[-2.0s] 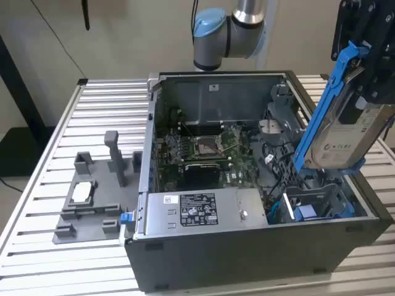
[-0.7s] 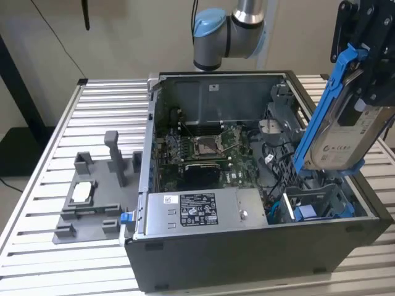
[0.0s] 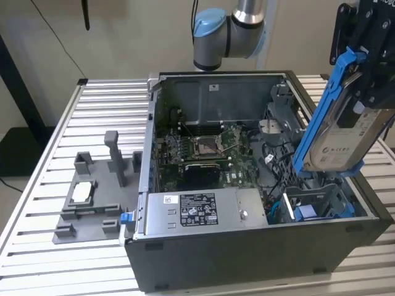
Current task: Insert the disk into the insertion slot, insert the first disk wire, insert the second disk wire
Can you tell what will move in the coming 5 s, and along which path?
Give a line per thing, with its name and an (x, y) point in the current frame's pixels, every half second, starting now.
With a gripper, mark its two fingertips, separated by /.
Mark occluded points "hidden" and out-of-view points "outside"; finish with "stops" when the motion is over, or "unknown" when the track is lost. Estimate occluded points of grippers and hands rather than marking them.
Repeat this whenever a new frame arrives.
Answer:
hard disk in blue caddy: (346, 120) (345, 122) (343, 126) (342, 132) (341, 138) (339, 144) (337, 149) (335, 153) (334, 158) (332, 162) (330, 166)
gripper: (318, 121)/(324, 132) (317, 122)/(323, 134) (316, 124)/(322, 136) (316, 128)/(321, 140) (316, 132)/(321, 144) (315, 136)/(320, 148) (314, 140)/(319, 151) (312, 143)/(317, 154) (310, 146)/(315, 157) (310, 148)/(315, 159) (309, 151)/(313, 162)

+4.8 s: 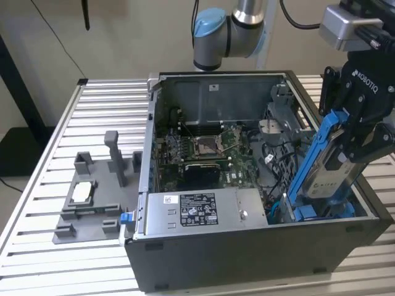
hard disk in blue caddy: (331, 164) (329, 169) (327, 173) (325, 178) (323, 183) (322, 183) (322, 184) stops
gripper: (309, 150)/(314, 161) (307, 153)/(312, 164) (305, 156)/(310, 167) (303, 159)/(307, 170) (301, 162)/(305, 173) (300, 164)/(304, 175) (300, 164)/(304, 175) (299, 162)/(305, 177) (299, 158)/(307, 179) (300, 153)/(310, 179) (302, 146)/(314, 174)

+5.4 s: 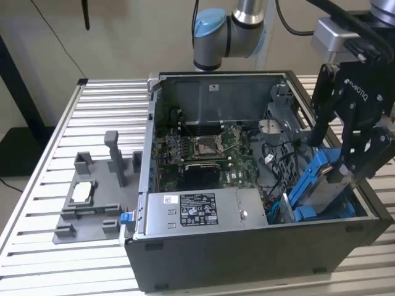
hard disk in blue caddy: (322, 187) (318, 196) (313, 205) stops
gripper: (303, 141)/(314, 169) (300, 136)/(311, 165) (297, 129)/(306, 158) (298, 127)/(307, 156) (304, 126)/(314, 155) (309, 126)/(320, 155) (312, 129)/(322, 154) (313, 133)/(322, 152) (314, 136)/(323, 152) (315, 136)/(324, 152) (318, 141)/(323, 149)

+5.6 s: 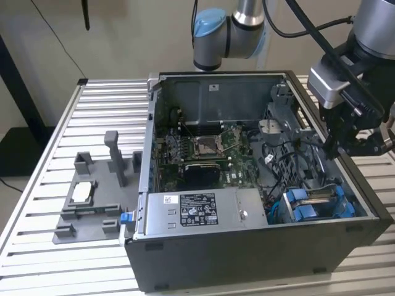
black disk cable: (302, 149) (303, 150) (305, 151) (307, 152) (308, 153) (310, 154) (311, 156) (312, 157) (314, 159) stops
gripper: (321, 145)/(324, 149) (324, 151)/(327, 155) (325, 153)/(328, 158) (326, 156)/(329, 160) (327, 157)/(329, 162) (327, 158)/(330, 162) (328, 161)/(331, 165) (330, 165)/(333, 169) (332, 168)/(335, 173) (333, 171)/(336, 175) (331, 172)/(334, 176)

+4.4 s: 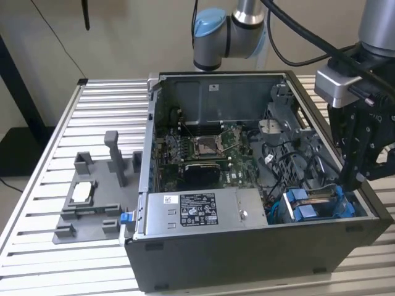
black disk cable: (315, 160) (315, 161) (313, 160) (311, 158) (310, 158) (308, 158) (306, 158) (304, 157) stops
gripper: (333, 171)/(336, 175) (331, 172)/(335, 176) (329, 169)/(332, 173) (327, 167)/(330, 171) (325, 168)/(327, 172) (323, 168)/(325, 172) (320, 168)/(323, 172) (318, 164)/(320, 169) stops

